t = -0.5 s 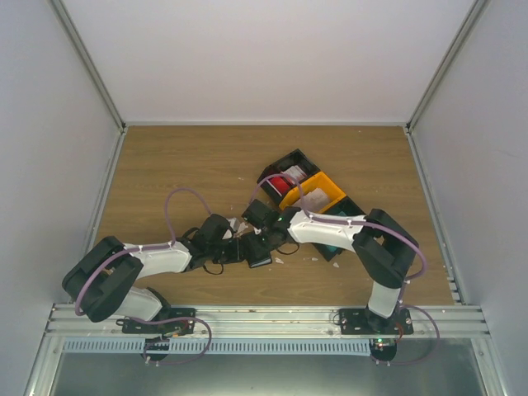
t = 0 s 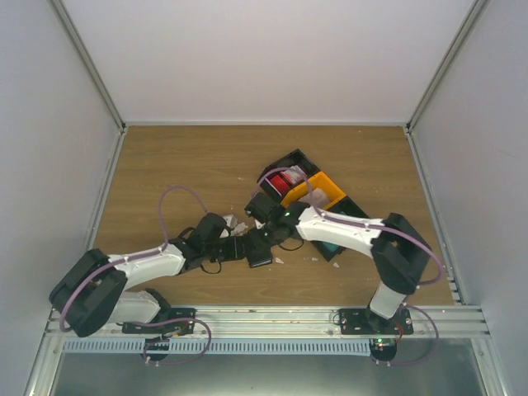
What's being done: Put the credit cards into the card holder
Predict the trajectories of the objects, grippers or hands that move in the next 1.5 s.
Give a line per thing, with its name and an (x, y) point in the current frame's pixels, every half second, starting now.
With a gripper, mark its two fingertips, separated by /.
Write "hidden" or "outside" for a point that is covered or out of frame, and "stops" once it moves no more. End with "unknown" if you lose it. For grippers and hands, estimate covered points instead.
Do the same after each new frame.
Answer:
robot's left gripper: (240, 250)/(251, 248) (228, 205)/(253, 207) (186, 175)/(217, 179) (146, 188)/(181, 191)
robot's right gripper: (252, 244)/(262, 239) (280, 214)/(302, 208) (344, 190)/(381, 192) (390, 199)/(423, 208)

